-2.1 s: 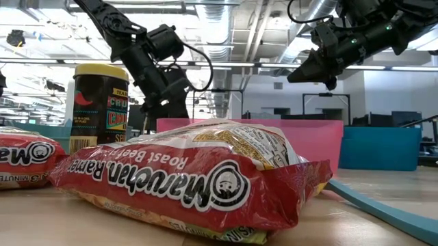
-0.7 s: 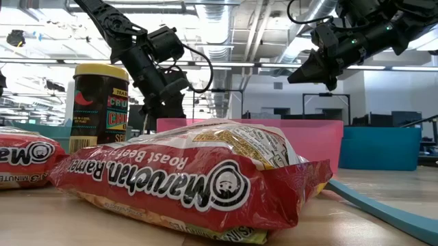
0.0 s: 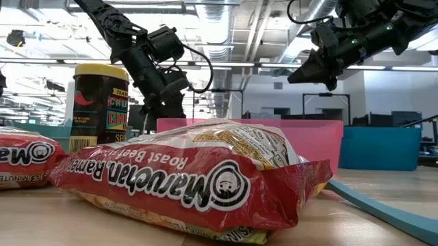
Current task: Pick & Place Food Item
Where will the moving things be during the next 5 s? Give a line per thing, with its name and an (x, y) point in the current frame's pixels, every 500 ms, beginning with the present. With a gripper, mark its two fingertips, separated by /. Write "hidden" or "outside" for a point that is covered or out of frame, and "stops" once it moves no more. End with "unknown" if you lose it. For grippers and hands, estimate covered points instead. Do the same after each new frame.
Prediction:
spice jar with black lid: hidden hidden hidden (186, 84) (202, 81) (227, 83) (242, 84) (249, 81) (252, 81) (254, 83) (256, 85)
robot's left gripper: (176, 131)/(184, 129) (176, 131)/(184, 129) (175, 127)/(182, 124) (178, 88)/(185, 80) (201, 75)/(207, 65) (225, 79)/(234, 69) (238, 83)/(248, 72) (244, 76)/(253, 63) (246, 74)/(255, 61) (250, 78)/(260, 65) (249, 80)/(259, 67)
robot's right gripper: (288, 81)/(288, 81) (288, 81)/(288, 81) (288, 81)/(288, 81) (286, 79)/(286, 79) (281, 80)/(281, 80) (271, 79)/(271, 79) (270, 74)/(270, 74) (271, 74)/(271, 75) (268, 67)/(272, 76) (249, 77)/(256, 86) (245, 82)/(252, 90)

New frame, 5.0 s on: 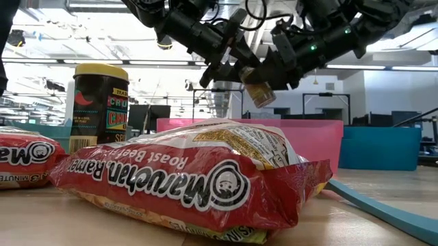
spice jar with black lid: (256, 85) (257, 84) (257, 83) (258, 84) (265, 87) (291, 89) (321, 99) (338, 110) (345, 113) (343, 112) (341, 110)
robot's left gripper: (249, 80)/(259, 67) (250, 80)/(259, 67) (250, 79)/(260, 66) (249, 80)/(261, 63) (246, 74)/(257, 56) stops
robot's right gripper: (245, 82)/(252, 90) (246, 80)/(252, 87) (248, 81)/(251, 85) (248, 83)/(252, 87) (254, 92)/(257, 95) (286, 94)/(290, 96) (314, 101)/(319, 104) (326, 110)/(332, 113) (336, 117)/(343, 120) (332, 118)/(339, 121) (331, 115)/(337, 119)

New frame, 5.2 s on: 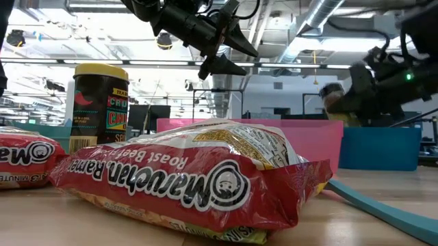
spice jar with black lid: (340, 109) (347, 115) (352, 121) (351, 127) hidden hidden hidden hidden hidden hidden hidden
robot's left gripper: (245, 72)/(255, 55) (245, 72)/(255, 55) (245, 73)/(255, 56) (245, 72)/(255, 56) (245, 72)/(255, 56) (245, 72)/(255, 56) (242, 76)/(253, 61) (228, 79)/(235, 61) (184, 51)/(187, 30) (168, 22)/outside (143, 4)/outside
robot's right gripper: (328, 110)/(334, 113) (336, 109)/(342, 113) (338, 128)/(346, 130) (335, 133)/(345, 135) (332, 134)/(346, 137) (332, 133)/(345, 136) (320, 120)/(331, 122) (314, 116)/(322, 117) (308, 111)/(314, 112) stops

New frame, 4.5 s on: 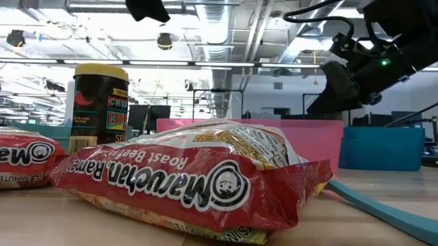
robot's left gripper: (168, 22)/outside (143, 4)/outside (127, 53)/(103, 26) (132, 51)/(108, 23) (138, 55)/(113, 24) (131, 92)/(103, 77) (131, 100)/(103, 87) (124, 119)/(92, 112) (128, 117)/(97, 108) (127, 116)/(105, 111) (126, 116)/(105, 111)

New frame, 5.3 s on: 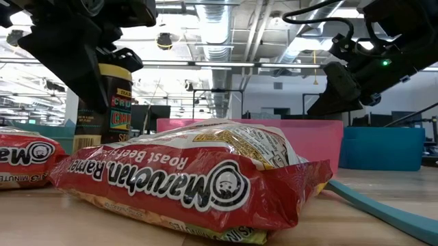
black seasoning canister with yellow lid: (103, 114) (103, 114) (103, 114) (107, 77) (150, 56) (187, 52) (203, 54) (216, 64) (226, 70) (235, 71) (241, 69)
robot's left gripper: (126, 117)/(105, 111) (126, 117)/(106, 111) (126, 117)/(106, 111) (132, 77)/(112, 61) (161, 43)/(151, 26) (195, 52)/(196, 40) (206, 50)/(209, 38) (215, 63)/(219, 52) (223, 61)/(228, 50) (234, 67)/(239, 55) (239, 66)/(245, 53)
robot's right gripper: (309, 114)/(314, 115) (309, 114)/(314, 115) (309, 114)/(314, 115) (309, 114)/(314, 115) (308, 114)/(314, 115) (305, 111)/(310, 111) (277, 87)/(279, 90) (257, 57)/(258, 63) (254, 57)/(256, 70) (254, 56)/(255, 70) (254, 59)/(255, 74)

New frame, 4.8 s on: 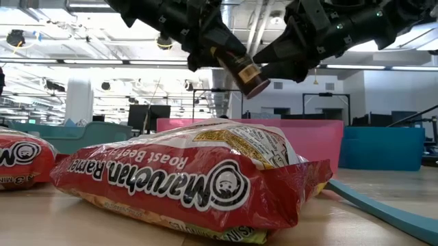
black seasoning canister with yellow lid: (240, 69) (242, 68) (238, 75) (234, 81) (234, 81) (234, 81) (239, 86) (246, 92) (258, 97) (294, 98) (329, 99)
robot's left gripper: (238, 65)/(243, 52) (241, 63)/(247, 50) (238, 70)/(243, 57) (232, 77)/(238, 66) (232, 77)/(238, 65) (233, 76)/(239, 64) (233, 74)/(240, 59) (228, 66)/(234, 49) (219, 62)/(224, 44) stops
robot's right gripper: (254, 61)/(255, 74) (254, 60)/(255, 75) (233, 83)/(236, 94) (230, 79)/(234, 90) (230, 79)/(234, 89) (230, 79)/(234, 88) (233, 83)/(236, 92) (239, 92)/(242, 99) (253, 94)/(256, 98) (295, 79)/(300, 82) (330, 99)/(337, 101)

